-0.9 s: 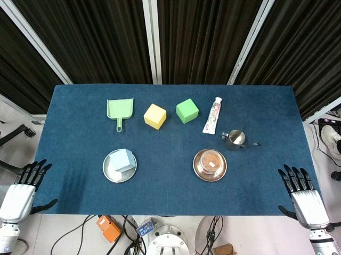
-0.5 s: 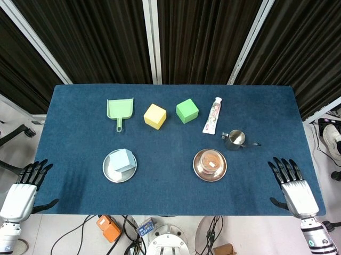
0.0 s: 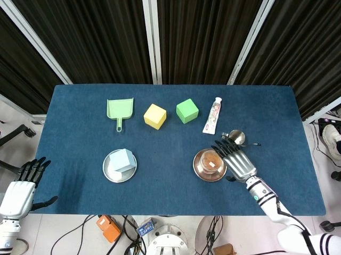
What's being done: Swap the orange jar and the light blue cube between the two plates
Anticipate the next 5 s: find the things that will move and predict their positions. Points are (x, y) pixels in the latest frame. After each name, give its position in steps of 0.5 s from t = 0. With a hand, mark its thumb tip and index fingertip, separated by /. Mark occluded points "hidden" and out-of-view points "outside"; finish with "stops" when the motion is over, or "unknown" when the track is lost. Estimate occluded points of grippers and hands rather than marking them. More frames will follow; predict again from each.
orange jar: (210, 162) (208, 162) (183, 153) (167, 151) stops
light blue cube: (123, 160) (123, 160) (123, 160) (123, 160) (123, 160) (123, 160) (123, 161) (148, 168) (165, 175) (173, 178) (173, 178)
left robot hand: (57, 197)/(51, 161) (56, 196)/(48, 159) (54, 195)/(45, 158) (56, 197)/(49, 160) (83, 191)/(79, 155) (115, 180)/(112, 146) (127, 171)/(126, 148) (153, 178)/(154, 155) (168, 191)/(175, 164) (172, 187)/(180, 155) (168, 165)/(171, 133)
right robot hand: (226, 177)/(212, 146) (214, 173)/(203, 148) (187, 163)/(177, 141) (170, 169)/(158, 140) (224, 180)/(223, 145) (269, 196)/(276, 159) (275, 199)/(283, 162) (275, 199)/(284, 161) (277, 199)/(286, 162) stops

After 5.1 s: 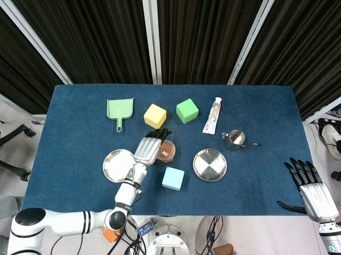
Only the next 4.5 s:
orange jar: (165, 151) (164, 151) (150, 148) (119, 156) (122, 162) stops
light blue cube: (173, 178) (173, 178) (173, 178) (173, 178) (173, 178) (173, 178) (173, 178) (183, 172) (209, 160) (211, 160)
left robot hand: (168, 163)/(172, 132) (168, 161)/(168, 138) (152, 159)/(154, 133) (124, 168)/(123, 143) (121, 176)/(121, 148) (105, 181)/(102, 147) (84, 182)/(77, 148) (75, 182)/(66, 149) stops
right robot hand: (277, 202)/(285, 163) (278, 202)/(286, 163) (277, 202)/(285, 164) (274, 203)/(281, 164) (260, 202)/(263, 164) (225, 199)/(219, 162) (187, 194)/(175, 161) (181, 182)/(173, 161) (206, 170)/(199, 148) (215, 174)/(202, 146)

